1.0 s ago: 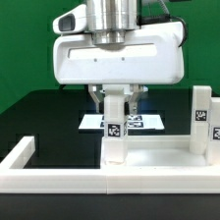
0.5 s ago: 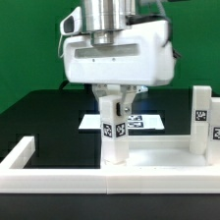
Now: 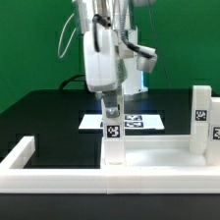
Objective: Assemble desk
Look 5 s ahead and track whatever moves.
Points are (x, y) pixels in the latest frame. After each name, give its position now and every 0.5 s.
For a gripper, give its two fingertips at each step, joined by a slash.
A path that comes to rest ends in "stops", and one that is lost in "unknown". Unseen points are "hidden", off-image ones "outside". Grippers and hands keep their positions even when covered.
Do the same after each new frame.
white desk leg: (114, 130) (114, 130) (115, 130) (116, 131) (116, 131) (117, 131) (118, 131) (114, 132) stops
gripper: (115, 112)/(113, 115) (108, 112)/(123, 117) (101, 114)/(129, 117) (99, 115)/(138, 116) (110, 115)/(126, 116) (114, 115)/(121, 118) (129, 117)/(123, 120) (114, 112)/(127, 116) (105, 114)/(133, 116) (105, 116)/(126, 117) (109, 115)/(118, 117)

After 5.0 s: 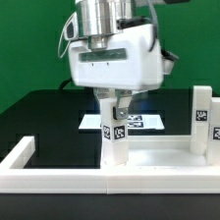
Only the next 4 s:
gripper: (109, 115)/(118, 117) (120, 115)/(115, 118) (116, 114)/(120, 119) (110, 115)/(131, 118) (104, 117)/(133, 119) (113, 117)/(126, 119) (127, 115)/(127, 119) (129, 116)/(121, 120) (138, 100)/(123, 104)

